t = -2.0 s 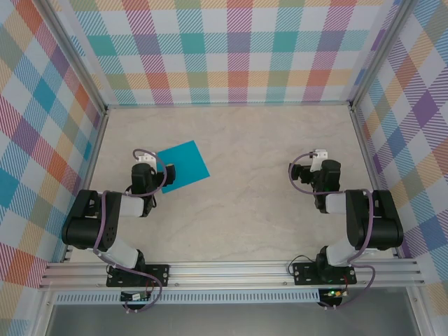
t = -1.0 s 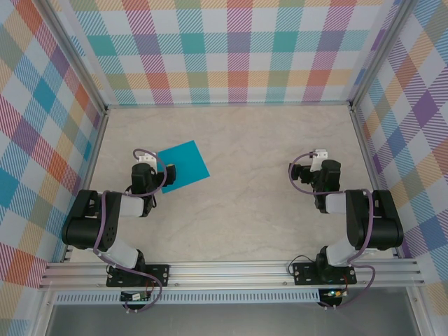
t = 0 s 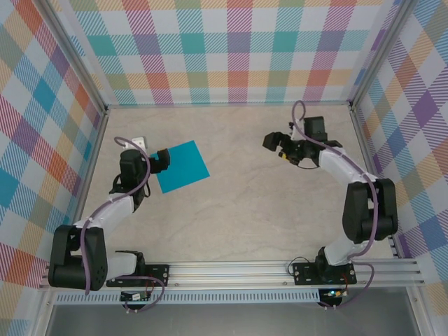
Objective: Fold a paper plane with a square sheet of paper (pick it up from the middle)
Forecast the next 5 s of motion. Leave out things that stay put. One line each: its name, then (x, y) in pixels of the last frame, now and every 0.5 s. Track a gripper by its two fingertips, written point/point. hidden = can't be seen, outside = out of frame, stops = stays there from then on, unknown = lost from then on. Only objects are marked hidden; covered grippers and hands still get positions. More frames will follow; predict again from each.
teal square sheet of paper: (179, 166) (179, 166) (179, 166) (199, 171) (212, 178) (217, 180) (232, 185) (235, 185) stops
robot's left gripper: (138, 154)/(163, 151) (157, 165)/(173, 149) (178, 166)/(193, 152) (204, 174)/(221, 162) (189, 173)/(209, 160) (153, 198)/(171, 184) (165, 204)/(183, 192) (181, 197)/(200, 186) (180, 199)/(200, 188) stops
robot's right gripper: (263, 144)/(278, 154) (246, 146)/(262, 153) (240, 156)/(257, 163) (248, 161)/(268, 169) (237, 167)/(253, 176) (214, 164)/(227, 171) (235, 180)/(249, 186) (239, 176)/(254, 180) (229, 173)/(253, 171) (228, 178)/(251, 177) (226, 181)/(249, 179)

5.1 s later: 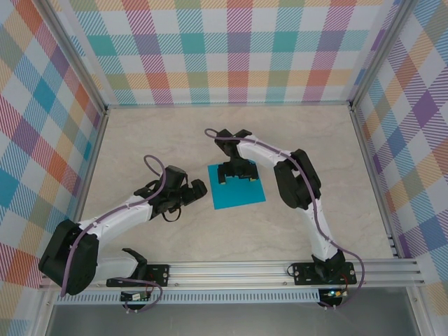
teal square sheet of paper: (236, 183) (236, 183) (236, 183) (236, 183) (236, 183) (236, 183) (232, 181) (226, 177) (219, 173) (223, 179) (229, 179)
robot's left gripper: (182, 201)/(202, 190) (182, 201)/(202, 190) (183, 202)/(203, 191) (183, 202)/(203, 191) (183, 201)/(203, 190) (182, 204)/(202, 193) (182, 204)/(202, 193) (181, 203)/(201, 191) (183, 194)/(199, 180) (198, 192)/(212, 180) (215, 188)/(225, 179)
robot's right gripper: (226, 183)/(249, 180) (226, 182)/(249, 178) (225, 184)/(247, 180) (225, 184)/(247, 180) (225, 184)/(245, 180) (225, 184)/(245, 181) (228, 184)/(242, 181) (228, 180)/(234, 180) (219, 167)/(226, 172) (225, 171)/(234, 178) (232, 175)/(241, 182)

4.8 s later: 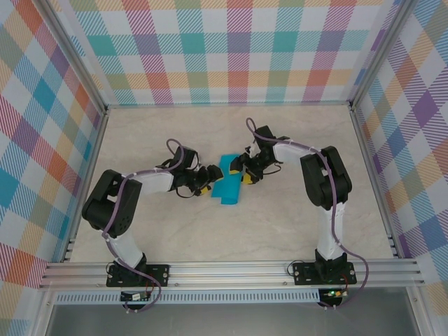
robot's left gripper: (211, 188)/(223, 178) (220, 185)/(227, 179) (226, 180)/(227, 179) (227, 182)/(228, 181) (216, 182)/(223, 177) (203, 182)/(212, 176) (201, 181)/(211, 175) (202, 182)/(211, 176) (205, 183)/(213, 178) stops
robot's right gripper: (230, 173)/(240, 180) (235, 174)/(244, 182) (237, 174)/(247, 182) (241, 178)/(249, 185) (240, 179)/(249, 185) stops

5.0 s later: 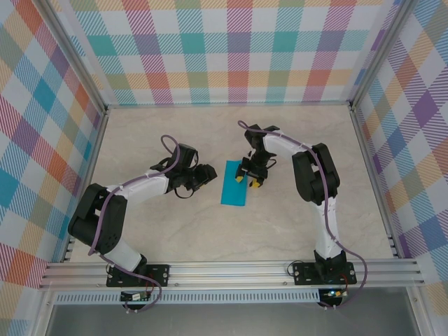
robot's left gripper: (207, 182)/(215, 177) (208, 182)/(216, 177) (219, 178)/(223, 176) (230, 181)/(230, 181) stops
robot's right gripper: (241, 182)/(252, 186) (241, 182)/(252, 186) (241, 182)/(252, 186) (241, 182)/(252, 186) (240, 182)/(252, 186) (248, 176)/(260, 182) (241, 175)/(241, 175) (241, 182)/(241, 182) (243, 187)/(243, 187) (242, 189)/(242, 189) (241, 191)/(241, 191)

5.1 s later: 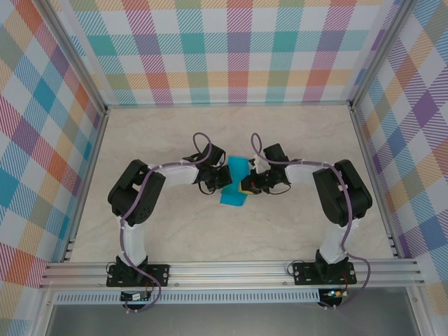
robot's right gripper: (239, 190)/(239, 190) (241, 199)/(241, 199) (242, 202)/(242, 202) (242, 201)/(242, 201) (242, 204)/(242, 204) (242, 176)/(242, 176) (247, 182)/(247, 182) (245, 168)/(245, 168) (247, 175)/(247, 175) (247, 165)/(247, 165) (249, 168)/(249, 168)

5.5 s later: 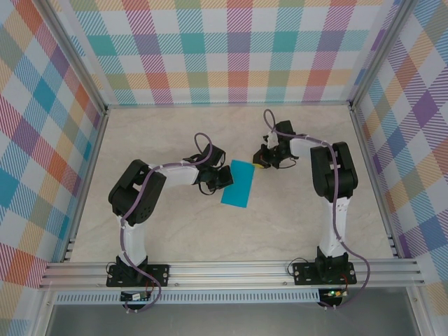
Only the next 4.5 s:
robot's left gripper: (231, 184)/(231, 184) (231, 184)/(231, 184) (231, 184)/(231, 184) (231, 184)/(231, 184) (229, 188)/(229, 188) (221, 185)/(224, 184) (217, 188)/(224, 183) (218, 188)/(226, 183) stops
robot's right gripper: (252, 164)/(252, 164) (252, 164)/(252, 164) (253, 165)/(253, 165) (253, 162)/(254, 163) (254, 176)/(257, 179) (247, 181)/(252, 185) (245, 182)/(250, 186) (246, 185)/(251, 189) stops

